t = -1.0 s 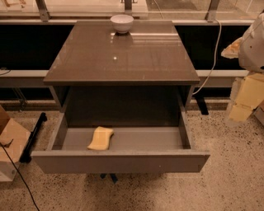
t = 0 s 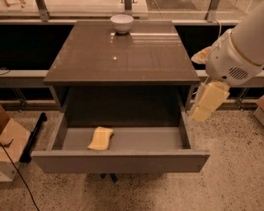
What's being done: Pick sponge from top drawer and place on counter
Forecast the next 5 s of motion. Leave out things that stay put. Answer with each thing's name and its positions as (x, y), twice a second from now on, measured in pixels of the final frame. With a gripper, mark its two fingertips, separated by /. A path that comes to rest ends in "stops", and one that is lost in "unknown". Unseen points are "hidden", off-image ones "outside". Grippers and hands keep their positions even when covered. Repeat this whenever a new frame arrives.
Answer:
robot gripper with yellow fingers: (193, 123)/(192, 59) (168, 119)/(172, 61) (160, 117)/(167, 63) (156, 119)/(162, 67) (148, 125)/(155, 75) (138, 131)/(144, 85) (130, 136)/(135, 95) (128, 137)/(135, 97) (123, 139)/(132, 100) (114, 143)/(123, 105) (106, 146)/(115, 109)

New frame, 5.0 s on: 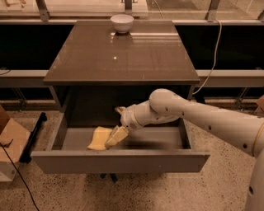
yellow sponge: (101, 138) (101, 138) (100, 138) (99, 138) (99, 141) (105, 134) (113, 126) (123, 108) (134, 84) (137, 62) (135, 54)
robot gripper with yellow fingers: (106, 146)/(115, 109) (102, 148)/(109, 114) (99, 151)/(104, 120) (95, 150)/(101, 124) (95, 151)/(99, 131) (100, 144)/(104, 124) (108, 136)/(111, 116) (120, 120)/(121, 97) (130, 96)/(132, 72) (130, 71)/(137, 52) (127, 60)/(134, 46)

